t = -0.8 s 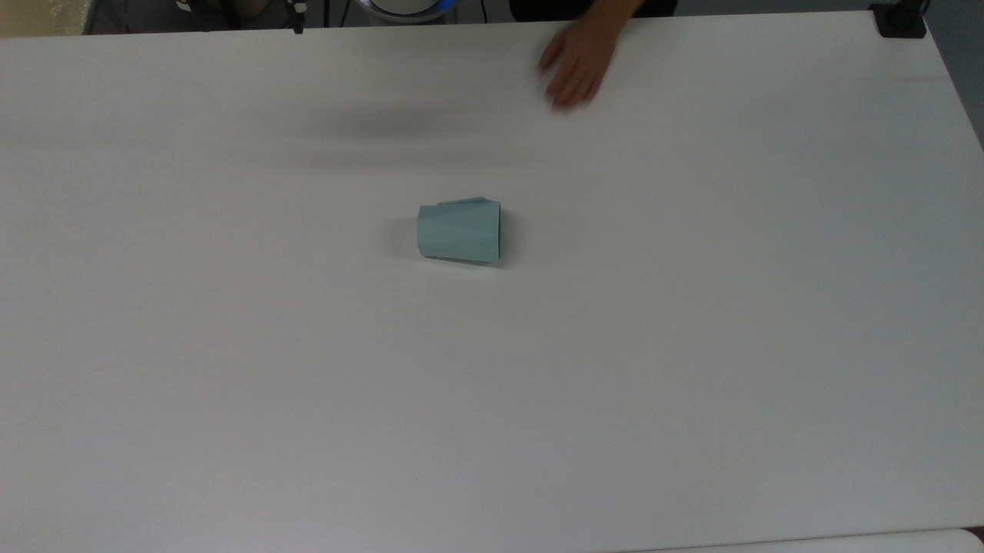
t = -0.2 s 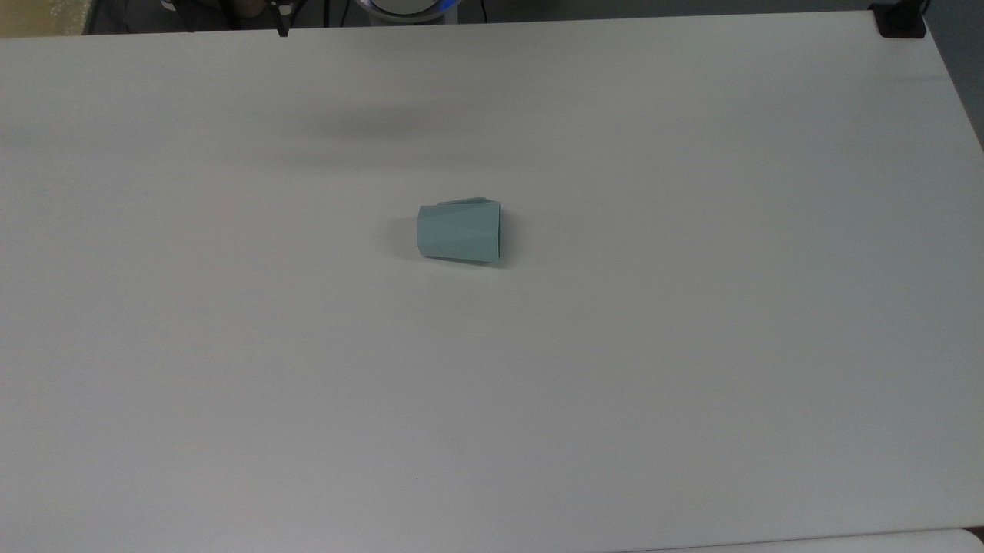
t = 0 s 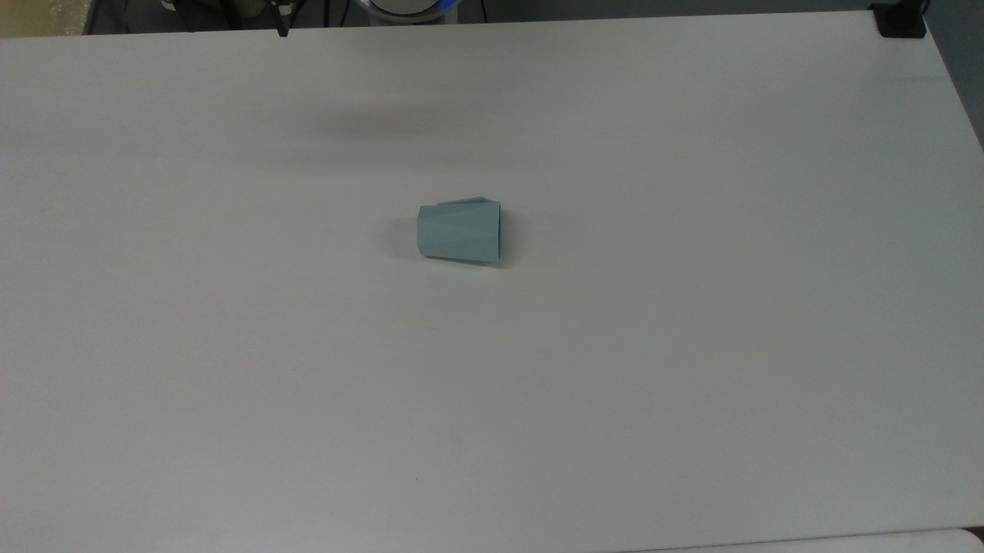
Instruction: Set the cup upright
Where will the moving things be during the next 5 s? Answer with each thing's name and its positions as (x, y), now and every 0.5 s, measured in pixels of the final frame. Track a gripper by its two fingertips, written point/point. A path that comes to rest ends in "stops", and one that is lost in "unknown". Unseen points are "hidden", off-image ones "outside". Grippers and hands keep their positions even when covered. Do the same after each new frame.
black robot gripper: (191, 31)/(283, 35) (192, 31)/(284, 37) (259, 48)/(351, 62) (359, 75)/(447, 105) (452, 115)/(520, 155) (495, 153)/(541, 193) (494, 180)/(532, 215) (474, 201)/(510, 234) (457, 219)/(479, 240) (451, 230)/(461, 238) (448, 227)/(457, 234)

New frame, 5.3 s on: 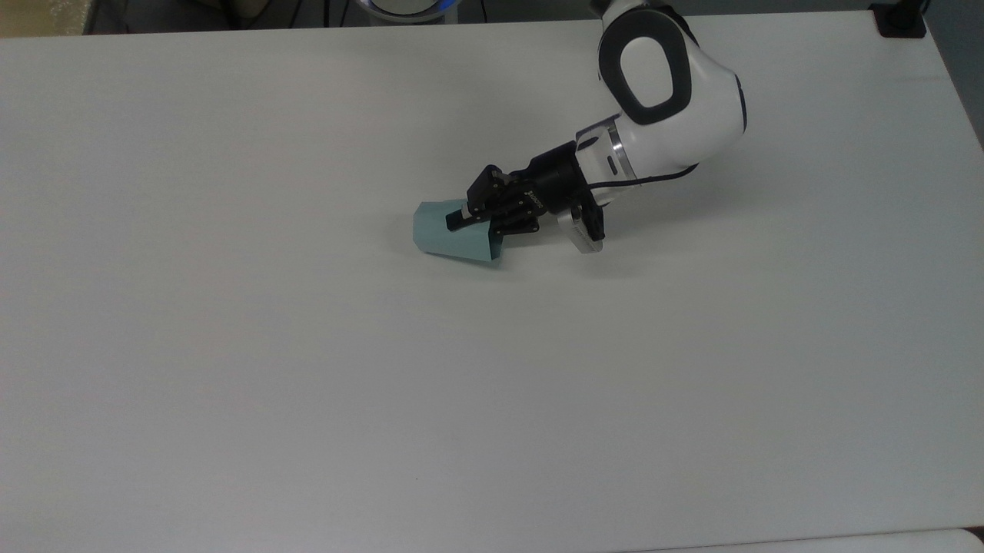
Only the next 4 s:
teal faceted cup: (458, 229) (458, 218) (446, 171) (384, 127) (349, 162) (365, 178) (375, 193) stops
black robot gripper: (447, 223)/(457, 230) (437, 211)/(447, 218) (405, 171)/(415, 174) (340, 134)/(350, 136) (311, 166)/(320, 168) (329, 183)/(338, 184) (336, 195)/(348, 198) (332, 194)/(357, 200) (315, 181)/(367, 195)

